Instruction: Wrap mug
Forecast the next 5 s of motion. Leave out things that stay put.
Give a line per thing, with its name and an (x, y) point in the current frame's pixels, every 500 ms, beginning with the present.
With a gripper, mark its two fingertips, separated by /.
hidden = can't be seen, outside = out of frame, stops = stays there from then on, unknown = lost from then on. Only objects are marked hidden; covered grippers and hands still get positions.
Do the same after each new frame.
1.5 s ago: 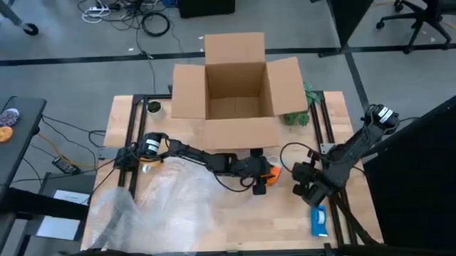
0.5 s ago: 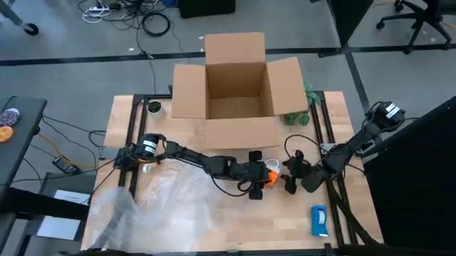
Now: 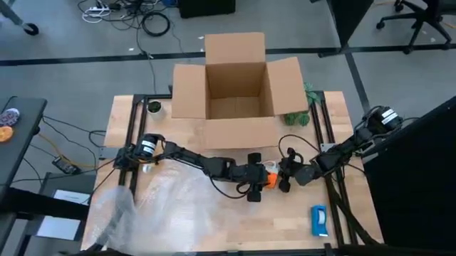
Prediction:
orange mug: (270, 176) (266, 171) (261, 166) (259, 165) (257, 165) stops
bubble wrap sheet: (239, 183) (241, 177) (244, 171) (245, 170) stops
left gripper: (270, 173)/(269, 183) (258, 171)/(258, 178) (245, 169)/(247, 172) (250, 168)/(250, 174) (254, 168)/(254, 176) (257, 168)/(257, 177) (255, 168)/(255, 177) (253, 169)/(253, 176) (250, 170)/(250, 177) (248, 171)/(249, 178) (247, 172)/(248, 179)
right gripper: (274, 174)/(277, 164) (270, 171)/(273, 162) (266, 168)/(269, 161) (264, 171)/(268, 161) (262, 174)/(266, 161) (261, 177)/(264, 162) (261, 178)/(265, 165) (261, 179)/(266, 169) (265, 179)/(268, 170) (269, 175)/(270, 166) (266, 173)/(268, 165)

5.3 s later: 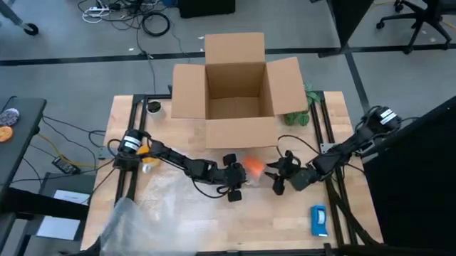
left gripper: (246, 173)/(247, 180) (245, 171)/(247, 178) (245, 171)/(247, 178) (242, 169)/(243, 177) (239, 168)/(240, 175) (238, 161)/(240, 168) (238, 152)/(241, 158) (239, 153)/(242, 159) (238, 158)/(242, 163) stops
right gripper: (264, 173)/(266, 165) (271, 175)/(274, 167) (274, 181)/(276, 174) (267, 180)/(270, 173) (260, 179)/(264, 173) (256, 178)/(260, 172) (256, 176)/(260, 170) (257, 174)/(261, 168) (261, 177)/(265, 170) (268, 181)/(271, 174) (264, 178)/(268, 172)

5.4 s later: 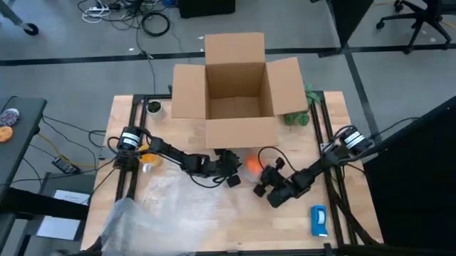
orange mug: (254, 165) (255, 166) (255, 165) (254, 165) (254, 165) (255, 166) (254, 165) (250, 165) (249, 169) (249, 174) (246, 178)
bubble wrap sheet: (247, 166) (248, 166) (248, 166) (248, 166) (248, 166) (249, 166) (249, 166) (244, 166) (242, 167) (239, 169) (235, 171)
left gripper: (238, 158)/(242, 164) (239, 159)/(242, 164) (238, 158)/(242, 164) (238, 158)/(241, 164) (238, 158)/(241, 164) (238, 158)/(241, 164) (238, 157)/(240, 163) (234, 157)/(237, 163) (230, 161)/(232, 167) (226, 167)/(227, 172) (218, 171)/(219, 176)
right gripper: (259, 175)/(263, 169) (261, 177)/(266, 171) (263, 175)/(267, 170) (265, 173)/(268, 168) (267, 172)/(270, 167) (272, 175)/(274, 170) (266, 170)/(270, 161) (259, 169)/(260, 158) (257, 170)/(256, 160) (255, 175)/(253, 164) (250, 182)/(246, 172)

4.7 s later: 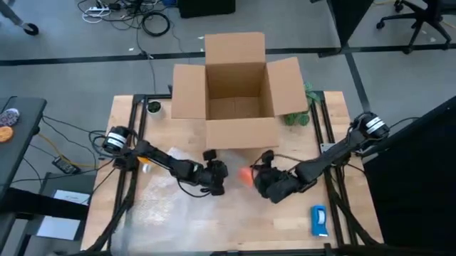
orange mug: (249, 176) (244, 178) (245, 178) (244, 180) (243, 180) (242, 181) (244, 178) (242, 178) (240, 181) stops
left gripper: (224, 169)/(225, 174) (213, 173)/(214, 176) (206, 171)/(209, 175) (216, 161)/(219, 166) (214, 153)/(217, 159) (207, 161)/(210, 167) (217, 171)/(218, 177) (224, 165)/(228, 171) (226, 156)/(229, 163) (230, 149)/(232, 156) (230, 149)/(232, 156)
right gripper: (254, 178)/(251, 166) (247, 186)/(242, 176) (249, 185)/(244, 176) (248, 187)/(243, 177) (247, 187)/(242, 177) (247, 188)/(242, 178) (247, 186)/(242, 176) (247, 185)/(242, 175) (245, 188)/(240, 179) stops

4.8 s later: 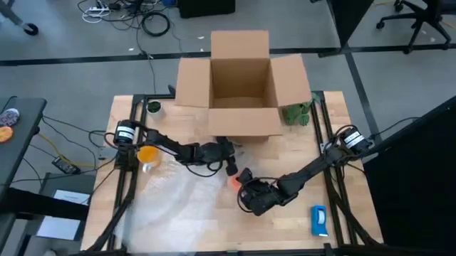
orange mug: (237, 182) (237, 182) (237, 181) (239, 178) (250, 166) (262, 160) (262, 168) (257, 175) (254, 176) stops
bubble wrap sheet: (237, 171) (237, 171) (237, 170) (238, 169) (245, 162) (256, 160) (257, 167) (252, 172) stops
left gripper: (233, 147)/(235, 154) (226, 152)/(228, 160) (220, 158)/(221, 165) (216, 162)/(218, 170) (219, 184)/(220, 191) (213, 201)/(212, 209) (206, 208)/(205, 216) (209, 215)/(208, 222) (226, 200)/(226, 207) (244, 177)/(245, 184) (251, 169)/(253, 175)
right gripper: (242, 188)/(237, 178) (241, 187)/(236, 178) (241, 187)/(236, 178) (244, 183)/(239, 174) (256, 172)/(257, 159) (268, 168)/(272, 154) (267, 174)/(270, 160) (261, 181)/(262, 167) (258, 182)/(256, 170) (256, 182)/(253, 170) (256, 183)/(252, 171)

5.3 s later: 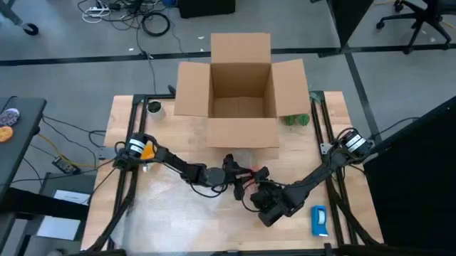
orange mug: (252, 180) (255, 178) (258, 177) (263, 177) stops
bubble wrap sheet: (249, 174) (251, 174) (255, 174) (262, 174) stops
left gripper: (252, 171)/(253, 177) (251, 170)/(253, 177) (250, 171)/(252, 177) (248, 172)/(250, 178) (254, 168)/(255, 175) (269, 163)/(270, 169) (267, 163)/(269, 170) (268, 161)/(268, 169) stops
right gripper: (256, 185)/(252, 174) (259, 190)/(257, 178) (264, 196)/(264, 184) (270, 202)/(271, 193) (267, 197)/(269, 190) (269, 196)/(271, 189) (278, 203)/(280, 196) (266, 188)/(271, 182) (266, 186)/(271, 182) (265, 184)/(270, 181) (263, 183)/(269, 180)

